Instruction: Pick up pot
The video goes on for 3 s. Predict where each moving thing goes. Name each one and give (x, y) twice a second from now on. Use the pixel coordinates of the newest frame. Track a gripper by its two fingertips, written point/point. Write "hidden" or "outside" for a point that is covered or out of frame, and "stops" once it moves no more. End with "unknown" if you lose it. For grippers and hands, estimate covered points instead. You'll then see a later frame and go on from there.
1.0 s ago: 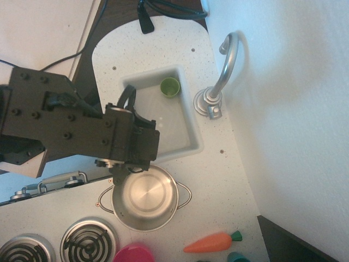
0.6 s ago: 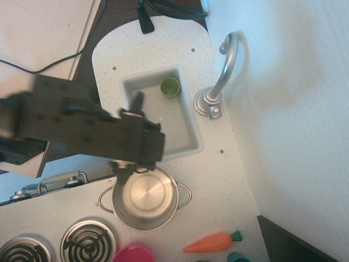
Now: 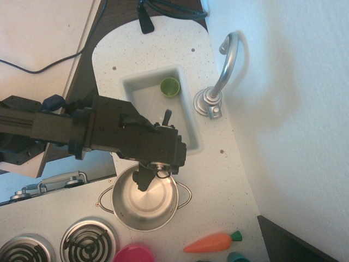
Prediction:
steel pot: (145, 198) (145, 198) (145, 198) (140, 197) (132, 197) (119, 206) (106, 213)
black robot gripper: (134, 175)/(149, 141) (151, 179)/(166, 147) (151, 177)/(164, 150) (144, 172)/(153, 155) (136, 166)/(138, 160) (121, 172)/(123, 167) (108, 176)/(110, 171)

